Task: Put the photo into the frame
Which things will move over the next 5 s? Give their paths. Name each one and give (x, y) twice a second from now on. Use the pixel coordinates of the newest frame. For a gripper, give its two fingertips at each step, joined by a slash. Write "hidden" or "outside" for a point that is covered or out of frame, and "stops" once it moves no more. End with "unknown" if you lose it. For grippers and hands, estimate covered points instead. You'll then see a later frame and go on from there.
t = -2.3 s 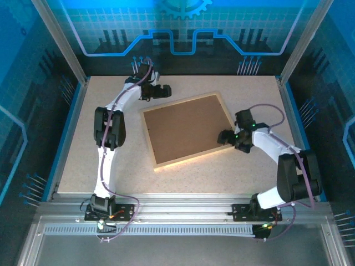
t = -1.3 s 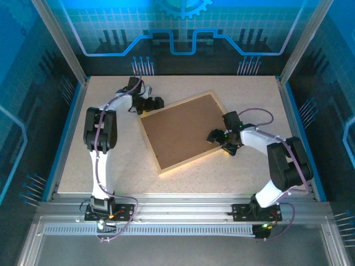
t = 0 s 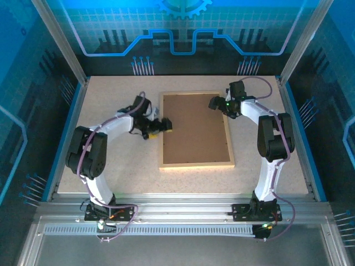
robot's left gripper: (157, 136)/(171, 130) (148, 101)/(161, 97) (151, 104)/(162, 101) (151, 106)/(163, 102) (152, 106)/(164, 102) (151, 106)/(163, 103) (148, 106)/(160, 102) (147, 100)/(156, 97) (148, 106)/(158, 103) stops
robot's right gripper: (211, 106)/(224, 113) (213, 111)/(228, 115) (215, 112)/(228, 116) (215, 113)/(226, 116) (215, 114)/(226, 116) (211, 115)/(222, 117) stops

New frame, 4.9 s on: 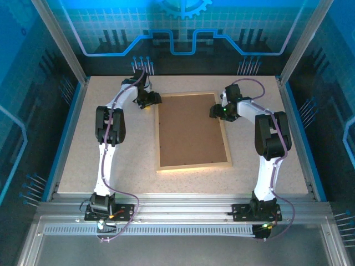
robot's left gripper: (150, 107)/(159, 104) (151, 107)/(159, 105) (150, 106)/(159, 105) (150, 107)/(160, 106) (147, 93)/(161, 90) (135, 113)/(151, 105) (136, 134)/(150, 126) (128, 140)/(140, 128) (129, 137)/(140, 126) (137, 139)/(149, 129) (138, 141)/(149, 130)
robot's right gripper: (211, 115)/(222, 118) (211, 115)/(222, 118) (211, 116)/(222, 118) (212, 115)/(222, 117) (214, 108)/(226, 110) (200, 130)/(212, 129) (173, 158)/(185, 154) (151, 158)/(161, 153) (156, 159)/(164, 154) (168, 160)/(176, 156) (171, 161)/(176, 158)

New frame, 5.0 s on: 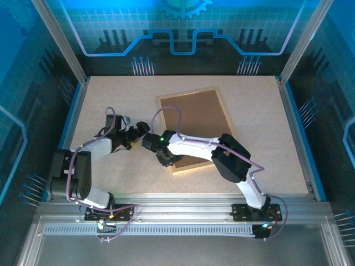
wooden picture frame: (197, 129) (202, 126) (202, 125) (202, 125) (202, 125) stops
robot's left gripper: (138, 141)/(149, 130) (143, 143)/(154, 132) (153, 142)/(161, 131) (158, 139)/(163, 127) (161, 139)/(167, 128) (169, 139)/(173, 129) (174, 138)/(177, 129) (177, 138)/(178, 133) (177, 139)/(178, 135) (177, 137)/(179, 133) (178, 135)/(179, 132)
robot's right gripper: (171, 161)/(176, 158) (179, 159)/(182, 157) (182, 158)/(184, 157) (182, 158)/(185, 157) (182, 154)/(184, 153) (181, 154)/(184, 153) (179, 152)/(182, 151) (178, 153)/(181, 152) (174, 152)/(181, 150) (170, 157)/(184, 146) (175, 161)/(185, 148)

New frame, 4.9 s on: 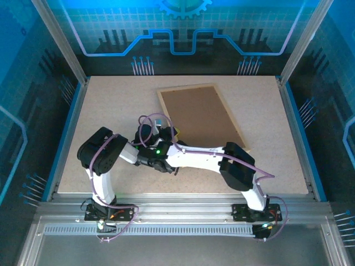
wooden picture frame: (201, 122) (201, 122) (201, 121) (202, 119) (203, 117) (203, 112) (203, 106) (208, 93) (219, 89) (223, 88) (225, 88)
robot's left gripper: (177, 135)/(179, 132) (178, 135)/(179, 132) (178, 134)/(179, 131) (178, 131)/(179, 128) (180, 130)/(181, 122) (171, 127)/(172, 114) (155, 131)/(157, 118) (148, 133)/(151, 120) (149, 132)/(152, 118) (156, 128)/(160, 115) (202, 99)/(202, 88)
robot's right gripper: (174, 161)/(184, 148) (180, 157)/(186, 148) (182, 155)/(186, 147) (183, 151)/(186, 147) (186, 149)/(188, 145) (186, 148)/(188, 144) (184, 139)/(186, 135) (195, 113)/(200, 110) (222, 101)/(228, 101) (233, 96)/(237, 97) (235, 95)/(239, 96)

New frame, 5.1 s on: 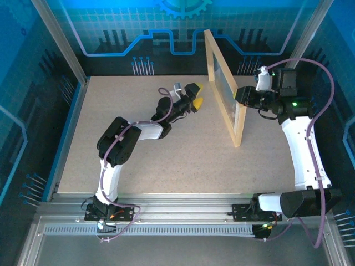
wooden picture frame: (226, 88) (232, 87) (239, 87) (241, 87) (240, 87) (235, 92) (207, 103) (191, 108) (186, 111) (186, 113) (188, 115)
robot's left gripper: (201, 98)/(201, 87) (220, 92)/(221, 82) (227, 100)/(230, 89) (232, 105)/(236, 95) (232, 105)/(236, 94) (205, 109)/(208, 97) (179, 109)/(182, 97) (156, 108)/(164, 97) (149, 116)/(160, 107) (149, 119)/(160, 110) (147, 124)/(160, 115)
robot's right gripper: (236, 95)/(240, 96) (250, 92)/(254, 93) (258, 89)/(262, 90) (258, 91)/(266, 93) (256, 101)/(261, 102) (251, 107)/(256, 109) (229, 120)/(233, 122) (214, 131)/(218, 134) (210, 138)/(214, 141) (209, 141)/(213, 143) (211, 141)/(217, 145)

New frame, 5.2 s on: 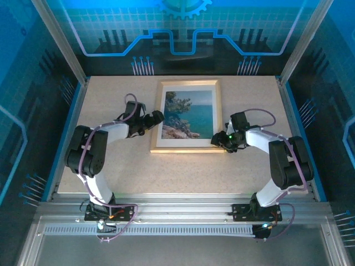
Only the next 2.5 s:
robot's left gripper: (149, 127)/(162, 119) (152, 129)/(165, 121) (157, 133)/(170, 125) (138, 121)/(153, 113) (115, 128)/(133, 123) (113, 127)/(131, 125)
robot's right gripper: (212, 144)/(220, 148) (214, 140)/(228, 147) (211, 135)/(226, 139) (225, 118)/(241, 121) (234, 127)/(251, 128) (232, 127)/(251, 126)

